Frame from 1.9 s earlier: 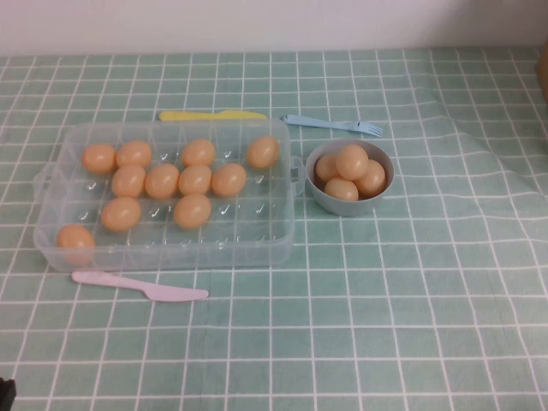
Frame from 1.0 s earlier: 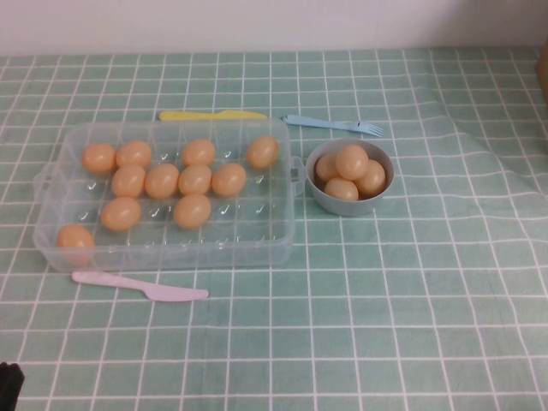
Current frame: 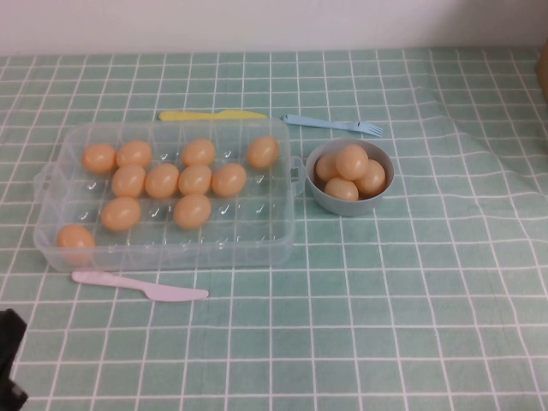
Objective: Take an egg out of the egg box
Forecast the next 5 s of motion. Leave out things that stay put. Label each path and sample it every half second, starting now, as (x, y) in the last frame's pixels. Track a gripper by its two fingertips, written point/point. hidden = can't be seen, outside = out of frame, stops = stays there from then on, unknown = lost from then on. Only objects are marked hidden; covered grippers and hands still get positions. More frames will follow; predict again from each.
brown egg: (121, 214) (121, 214) (121, 214) (121, 214) (121, 214) (121, 214) (121, 214) (171, 172) (222, 129) (295, 131) (325, 135)
robot's left gripper: (9, 326)/(9, 326) (38, 270)/(38, 270) (97, 218)/(97, 218) (118, 189)/(130, 200) (108, 186)/(135, 209) (105, 192)/(131, 214) (111, 207)/(137, 226) (117, 210)/(136, 224) (143, 123)/(167, 136) (317, 127)/(334, 144) (323, 133)/(339, 150)

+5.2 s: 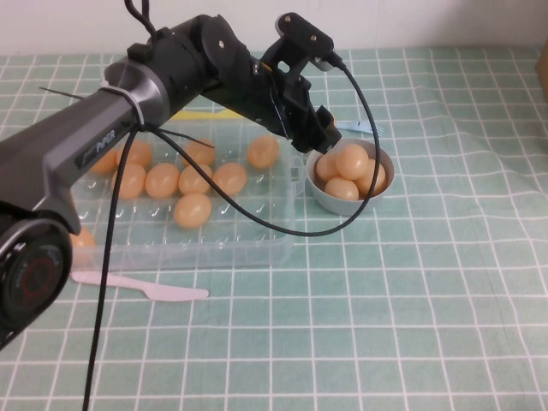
brown egg: (321, 130) (325, 148) (325, 152) (326, 156) (325, 166) (325, 170) stops
robot's left gripper: (316, 123)/(334, 139) (319, 143)/(337, 156) (319, 143)/(337, 155) (321, 149)/(340, 162) (325, 146)/(350, 159) (318, 130)/(344, 147) (300, 82)/(310, 92) (230, 80)/(230, 81) (133, 238)/(133, 238) (120, 241)/(121, 241) outside

